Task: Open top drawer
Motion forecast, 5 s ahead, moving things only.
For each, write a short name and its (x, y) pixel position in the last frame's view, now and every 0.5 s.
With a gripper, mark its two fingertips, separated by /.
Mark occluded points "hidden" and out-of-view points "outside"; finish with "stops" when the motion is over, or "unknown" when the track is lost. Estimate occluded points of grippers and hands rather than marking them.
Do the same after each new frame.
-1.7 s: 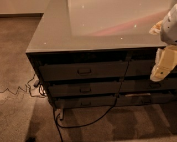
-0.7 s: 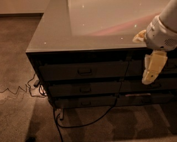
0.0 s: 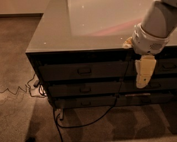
robot gripper: (124, 47)/(140, 87) (125, 46)/(137, 85) (122, 45)/(130, 81) (118, 45)/(123, 80) (113, 50)/(119, 83) (107, 53)/(114, 84) (104, 55)/(111, 84) (104, 56)/(110, 84) (105, 59)/(111, 85) (106, 61)/(111, 87) (106, 61)/(110, 86)

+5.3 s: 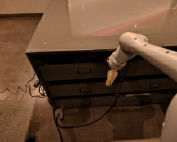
gray drawer with metal handle: (84, 71) (84, 71) (84, 71) (84, 72) (84, 73) (84, 75) (84, 78) (84, 78) (84, 77) (84, 76) (84, 76)
green snack bag: (84, 57) (84, 57) (84, 57) (84, 57) (84, 59) (84, 62) (85, 66) (85, 66) (84, 64) (84, 63) (84, 63)
robot gripper: (106, 60)/(108, 85) (105, 59)/(107, 83) (104, 59)/(106, 82) (104, 61)/(105, 80) (105, 64)/(106, 77) (106, 67)/(107, 76) (107, 72)/(108, 80) (107, 72)/(108, 80) (108, 70)/(108, 78) (108, 68)/(109, 79) (110, 67)/(111, 83)

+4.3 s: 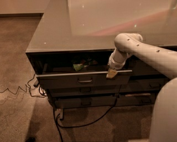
gray drawer with metal handle: (84, 76) (84, 76) (84, 75) (84, 77) (85, 81) (85, 84) (85, 85) (85, 86) (85, 86) (85, 85) (85, 83)
green snack bag: (84, 63) (84, 63) (85, 62) (85, 64) (85, 69) (85, 72) (85, 73) (85, 75) (85, 75) (85, 73) (85, 72)
robot gripper: (108, 68)/(108, 77) (109, 67)/(110, 82) (111, 67)/(112, 86) (112, 69)/(114, 88) (114, 77)/(115, 87) (115, 82)/(117, 92) (116, 84)/(118, 95) (117, 86)/(119, 96) (117, 86)/(119, 96) (117, 80)/(121, 100) (118, 74)/(123, 104)

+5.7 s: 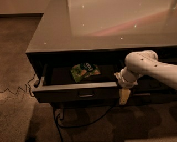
gray drawer with metal handle: (85, 83) (85, 83) (85, 83) (85, 84) (85, 85) (85, 87) (85, 88) (86, 88) (85, 88) (85, 87) (85, 86)
green snack bag: (85, 72) (85, 72) (85, 72) (85, 72) (85, 74) (86, 77) (86, 77) (86, 78) (85, 77) (85, 76) (85, 75)
robot gripper: (115, 74)/(122, 104) (111, 75)/(121, 106) (111, 77)/(122, 109) (115, 81)/(122, 106) (118, 85)/(123, 100) (120, 89)/(123, 98) (120, 91)/(123, 98) (124, 94)/(127, 100) (123, 94)/(125, 99) (121, 88)/(127, 104) (120, 81)/(132, 112)

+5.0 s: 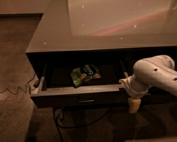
gray drawer with metal handle: (85, 86) (85, 85) (85, 85) (85, 85) (85, 85) (85, 85) (85, 85) (85, 85) (85, 85) (85, 88) (85, 90)
green snack bag: (85, 75) (85, 74) (85, 74) (85, 74) (85, 74) (85, 74) (85, 74) (85, 74) (85, 74) (85, 77) (86, 80)
robot gripper: (120, 81)/(132, 112) (119, 75)/(133, 112) (117, 74)/(127, 102) (114, 76)/(118, 88) (110, 78)/(112, 82) (106, 78)/(108, 81) (102, 78)/(103, 82) (99, 80)/(101, 83) (99, 82)/(101, 85) (104, 86)/(106, 89) (112, 89)/(114, 92)

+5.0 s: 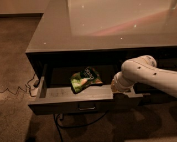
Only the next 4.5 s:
gray drawer with metal handle: (85, 90) (86, 90) (86, 91) (86, 93) (86, 97) stops
green snack bag: (86, 80) (86, 81) (86, 82) (86, 84) (86, 89) stops
robot gripper: (112, 89)/(114, 92) (111, 90)/(113, 93) (111, 92)/(113, 95) (114, 97)/(116, 99) (116, 103)/(119, 106) (118, 105)/(120, 109) (118, 104)/(121, 107) (114, 99)/(117, 103) (111, 100)/(114, 103) (109, 101)/(111, 104)

